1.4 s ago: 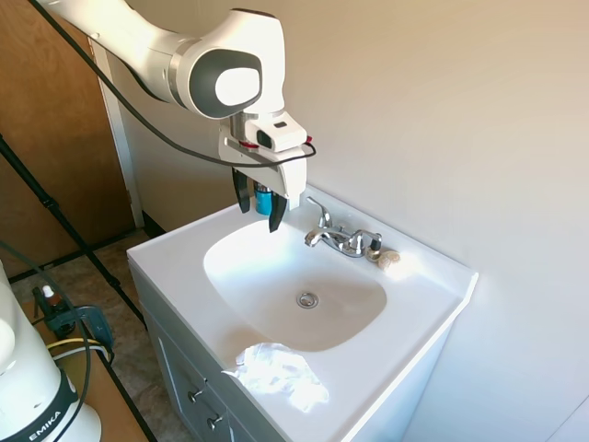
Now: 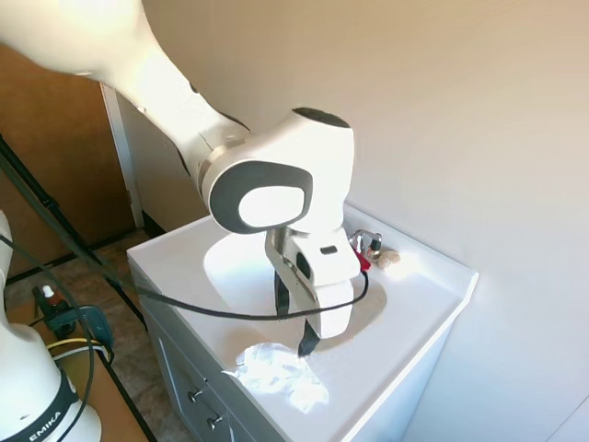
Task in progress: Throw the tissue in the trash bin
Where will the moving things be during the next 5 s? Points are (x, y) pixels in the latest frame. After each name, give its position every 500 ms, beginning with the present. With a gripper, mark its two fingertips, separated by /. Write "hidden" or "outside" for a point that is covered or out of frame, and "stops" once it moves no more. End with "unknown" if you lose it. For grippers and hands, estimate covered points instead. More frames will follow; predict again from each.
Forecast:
crumpled white tissue: (280, 374) (279, 376) (279, 376) (279, 367) (281, 341) (259, 269) (217, 195) (178, 168) (177, 191) (175, 204) (179, 206)
gripper: (304, 351)/(283, 315) (303, 387)/(285, 347) (301, 392)/(284, 351) (298, 378)/(287, 353) (303, 344)/(298, 336) (288, 279)/(288, 279) (232, 184)/(232, 184) (191, 159)/(191, 159) (188, 185)/(188, 185) (188, 197)/(188, 197) (190, 200)/(187, 199)

